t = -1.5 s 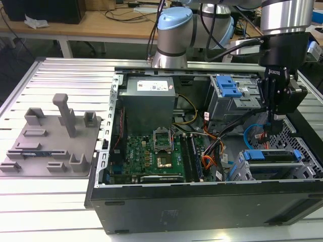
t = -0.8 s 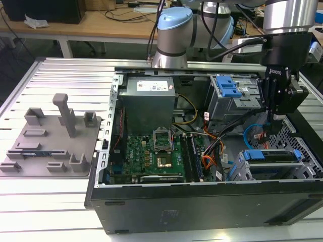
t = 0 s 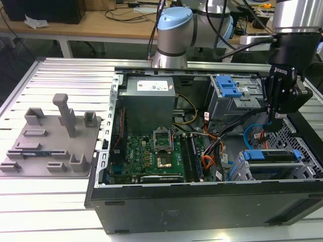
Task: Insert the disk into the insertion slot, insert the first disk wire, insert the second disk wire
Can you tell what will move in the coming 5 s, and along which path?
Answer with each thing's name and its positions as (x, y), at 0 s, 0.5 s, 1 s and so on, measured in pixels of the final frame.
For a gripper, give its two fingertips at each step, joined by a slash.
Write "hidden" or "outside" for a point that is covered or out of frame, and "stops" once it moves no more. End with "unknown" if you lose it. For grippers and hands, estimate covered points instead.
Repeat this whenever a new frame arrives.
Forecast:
red and orange power cable with black connector: (263, 138) (263, 138) (263, 138) (263, 139) (264, 139) (265, 139) (265, 139) (268, 139) (270, 140) stops
gripper: (274, 126)/(275, 127) (271, 125)/(273, 127) (274, 128)/(276, 129) (274, 130)/(276, 132) (276, 128)/(278, 130) (279, 131)/(280, 133) (281, 133)/(282, 135) (286, 135)/(288, 138) (288, 138)/(290, 141) stops

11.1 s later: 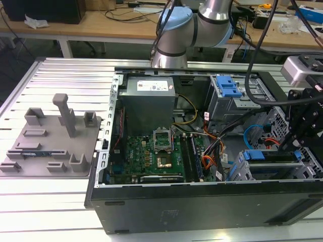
gripper: (288, 146)/(289, 149) (287, 146)/(289, 149) (287, 147)/(289, 150) (287, 148)/(289, 150) (286, 148)/(288, 151) (285, 149)/(286, 152) (285, 149)/(287, 152) (284, 150)/(286, 152) (281, 147)/(286, 156) (285, 142)/(290, 151) (293, 133)/(299, 141)

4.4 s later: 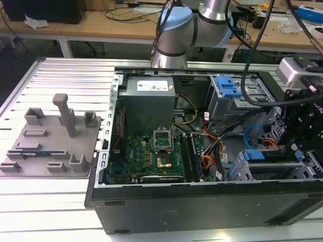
gripper: (284, 144)/(289, 152) (291, 135)/(296, 144) (296, 129)/(302, 137) (296, 128)/(302, 137) (296, 128)/(303, 137) (296, 128)/(303, 137) (297, 128)/(303, 137) (297, 128)/(303, 137) (292, 122)/(298, 130) (283, 116)/(288, 124) (277, 112)/(282, 119)

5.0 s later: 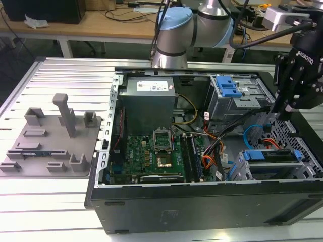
gripper: (277, 112)/(282, 119) (273, 115)/(278, 121) (269, 118)/(275, 125) (269, 121)/(274, 128) (269, 124)/(275, 131) (269, 125)/(275, 131) (268, 123)/(275, 129) (268, 123)/(274, 128) (267, 123)/(274, 128) (267, 124)/(274, 130) (266, 126)/(273, 132)

